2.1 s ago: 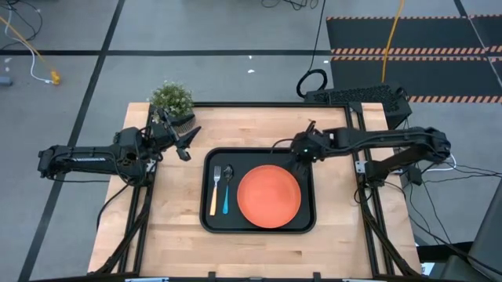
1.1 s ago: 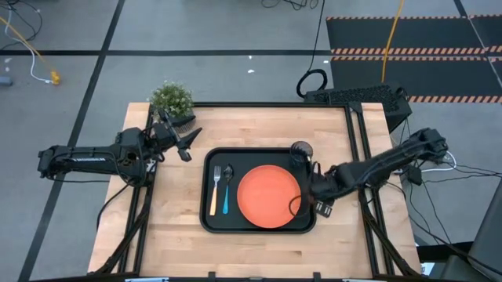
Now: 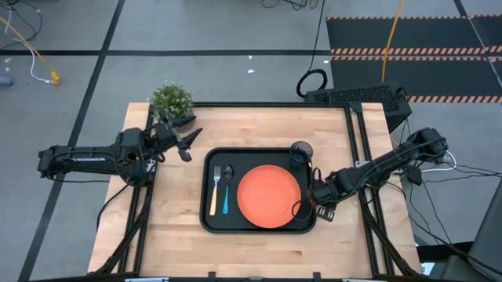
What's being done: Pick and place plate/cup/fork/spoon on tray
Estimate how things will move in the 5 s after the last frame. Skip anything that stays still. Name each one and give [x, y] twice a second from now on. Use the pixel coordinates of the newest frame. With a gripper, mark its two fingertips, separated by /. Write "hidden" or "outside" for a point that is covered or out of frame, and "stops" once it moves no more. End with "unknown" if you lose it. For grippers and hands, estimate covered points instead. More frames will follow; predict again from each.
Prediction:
robot's right gripper: [325, 204]/[327, 199] [320, 202]/[321, 197] [324, 205]/[325, 200] [324, 206]/[324, 201] [319, 207]/[319, 202] [317, 208]/[317, 203] [315, 206]/[315, 202] [325, 204]/[325, 199] [307, 202]/[307, 198] [305, 202]/[306, 198] [301, 203]/[301, 198]

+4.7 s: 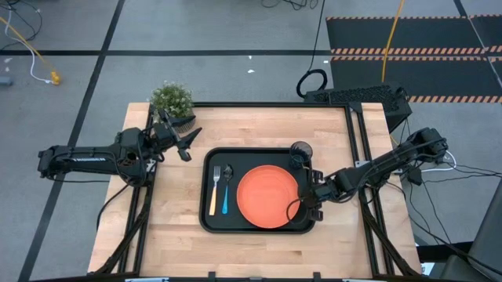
robot's left gripper: [196, 116]/[202, 128] [196, 116]/[202, 128] [196, 116]/[202, 128] [196, 116]/[202, 128] [196, 116]/[202, 128] [201, 129]/[202, 140] [204, 146]/[204, 146] [205, 142]/[205, 143] [205, 150]/[205, 150] [201, 152]/[201, 153] [202, 157]/[202, 158]
robot's right gripper: [302, 202]/[303, 197] [301, 206]/[301, 201] [298, 206]/[298, 201] [297, 205]/[297, 200] [305, 202]/[305, 198] [307, 181]/[307, 180] [302, 158]/[302, 158] [301, 157]/[301, 157] [309, 160]/[309, 160] [312, 167]/[312, 167] [309, 169]/[309, 169]

